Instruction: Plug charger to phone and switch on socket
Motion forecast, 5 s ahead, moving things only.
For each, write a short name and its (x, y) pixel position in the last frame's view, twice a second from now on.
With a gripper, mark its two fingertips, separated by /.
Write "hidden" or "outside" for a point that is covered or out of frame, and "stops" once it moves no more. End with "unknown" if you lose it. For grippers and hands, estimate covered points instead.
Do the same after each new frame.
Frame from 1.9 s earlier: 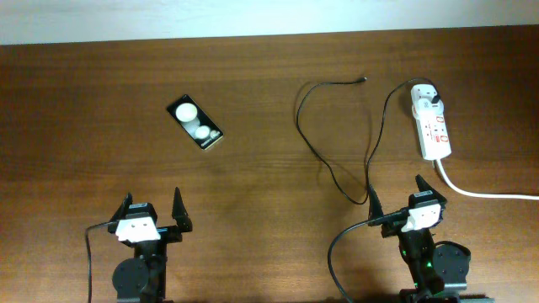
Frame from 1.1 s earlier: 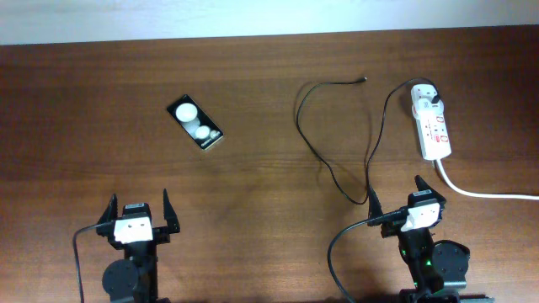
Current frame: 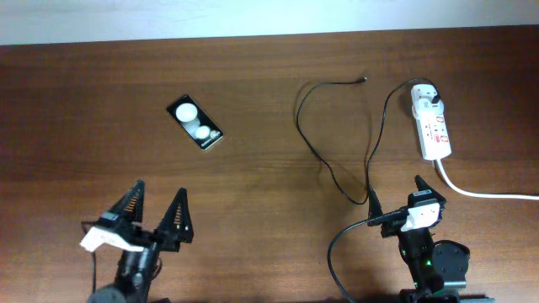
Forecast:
black smartphone: (195, 122) (195, 122) (195, 122) (195, 122) (195, 122) (195, 122) (196, 127) (196, 129) (197, 118) (215, 101) (216, 152)
robot's left gripper: (143, 182)/(181, 188) (144, 130)/(182, 127) (124, 120)/(163, 99) (163, 102)/(199, 80) (175, 133)/(203, 110) (180, 128)/(206, 105) (185, 130)/(206, 114) (187, 141)/(208, 127) (179, 125)/(204, 111) (196, 98)/(229, 87) (183, 168)/(218, 159)

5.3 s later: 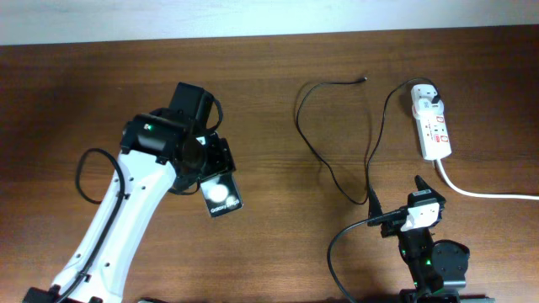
black smartphone: (217, 183) (232, 177) (235, 169) (244, 176) (245, 174) (246, 172) (244, 168) (241, 171) (238, 176) (235, 182) (237, 182)
robot's left gripper: (198, 178)/(228, 166) (219, 174)/(240, 150) (220, 179)/(239, 156) (232, 181)/(249, 157) (235, 177)/(251, 152) (236, 174)/(252, 148) (238, 168)/(249, 150) (180, 161)/(196, 143) (131, 219)/(160, 186) (192, 240)/(195, 200) (229, 196)/(232, 165)
robot's right gripper: (371, 186)/(415, 177) (371, 186)/(415, 177) (333, 226)/(341, 215) (338, 210)/(347, 204) (246, 177)/(270, 172) (253, 169)/(259, 171) (251, 171)/(252, 171) (253, 174)/(254, 174) (247, 188)/(247, 189) stops

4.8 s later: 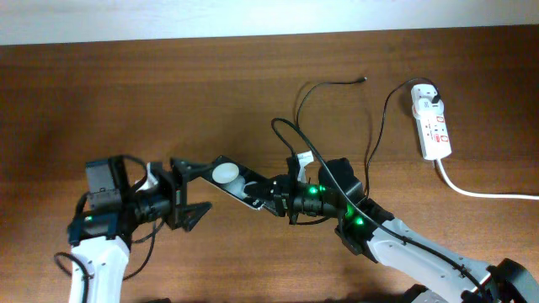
black smartphone: (236, 182) (238, 181) (237, 179) (235, 177) (232, 175) (218, 210) (212, 232) (216, 233) stops
black charger cable: (354, 131) (354, 131) (354, 131) (354, 131) (354, 131) (354, 131) (354, 131) (354, 131) (354, 131) (357, 135) (362, 141)
robot's left gripper: (210, 204)/(212, 167) (231, 187)/(233, 166) (230, 183)/(231, 168) (235, 180)/(236, 174) (236, 172)/(236, 171) (216, 198)/(217, 197) (211, 226)/(211, 226) (214, 227)/(214, 226) stops
robot's right gripper: (246, 190)/(246, 191) (245, 188)/(245, 189) (242, 187)/(242, 188) (242, 186)/(242, 187) (240, 182)/(240, 185) (243, 194)/(258, 222) (283, 216)/(311, 240) (272, 217)/(303, 234) (320, 109)/(357, 129) (325, 69)/(333, 96) (324, 86)/(325, 88)

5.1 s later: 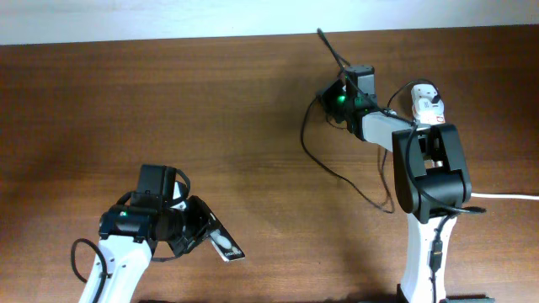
black smartphone: (216, 233) (216, 230) (216, 229) (216, 229) (216, 229) (228, 176) (251, 138) (255, 142) (251, 135) (245, 135) (238, 132)
black charger cable: (362, 141) (391, 168) (402, 175) (404, 175) (404, 175) (401, 184) (386, 196) (366, 198) (359, 193) (356, 190) (354, 190)
robot's left gripper: (216, 228)/(216, 227) (215, 223)/(216, 222) (215, 223)/(216, 222) (215, 223)/(216, 222) (215, 223)/(216, 222) (227, 184)/(228, 183) (259, 131)/(259, 131) (262, 139)/(262, 139) (255, 127)/(255, 126) stops
robot's right gripper: (319, 90)/(319, 91) (327, 168)/(350, 169) (334, 148)/(359, 150) (350, 152)/(358, 153) (353, 153)/(353, 153) (344, 154)/(344, 154) (323, 218)/(323, 218) (309, 215)/(310, 215) (279, 195)/(279, 195) (273, 194)/(273, 194) (268, 195)/(268, 195)

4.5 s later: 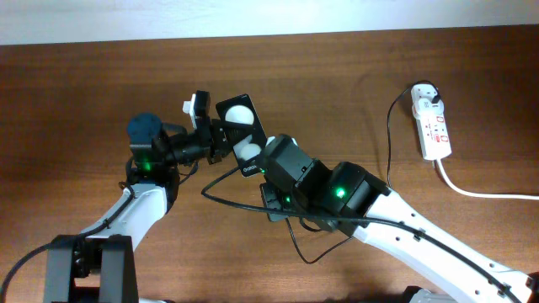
black smartphone: (244, 135) (237, 132) (233, 131) (233, 131) (233, 131) (232, 132) (230, 132) (228, 131) (229, 129) (249, 140) (274, 160)
robot's left gripper: (252, 129)/(252, 129) (252, 129)/(252, 129) (240, 124)/(240, 124) (241, 126)/(241, 125) (241, 124)/(240, 124) (241, 126)/(241, 126) (240, 127)/(240, 127) (236, 126)/(236, 125) (239, 126)/(239, 125) (262, 152)/(262, 152) (279, 150)/(280, 150)
robot's right gripper: (273, 194)/(273, 194) (268, 195)/(268, 195) (263, 191)/(263, 191) (263, 190)/(264, 190) (260, 187)/(261, 187) (260, 187)/(260, 187) (256, 186)/(256, 186) (250, 186)/(250, 185) (248, 184)/(249, 184) (266, 170)/(293, 163) (339, 211)/(390, 198)

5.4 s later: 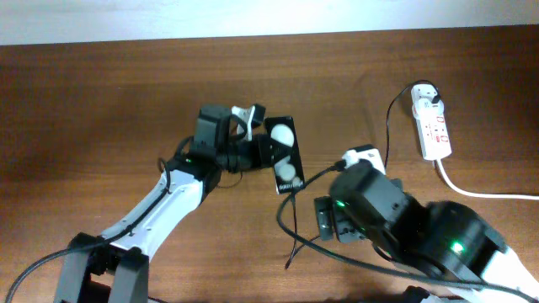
black smartphone: (285, 155) (306, 139) (293, 146) (289, 150) (293, 152) (298, 154) stops
robot's left gripper: (290, 153)/(291, 153) (308, 134)/(309, 134) (299, 142)/(299, 142) (287, 148)/(290, 147) (298, 154)/(304, 153) (291, 155)/(309, 151) (248, 157)/(283, 152) (149, 142)/(195, 124) (86, 214)/(141, 189) (91, 248)/(144, 225) (61, 293)/(114, 265)
robot's right gripper: (321, 205)/(371, 193) (330, 206)/(381, 198) (372, 217)/(424, 209) (373, 219)/(425, 211) (374, 220)/(425, 212) (376, 222)/(428, 214) (378, 226)/(431, 218) (378, 225)/(431, 217) (376, 221)/(428, 213) (344, 198)/(397, 193) (334, 189)/(386, 189)

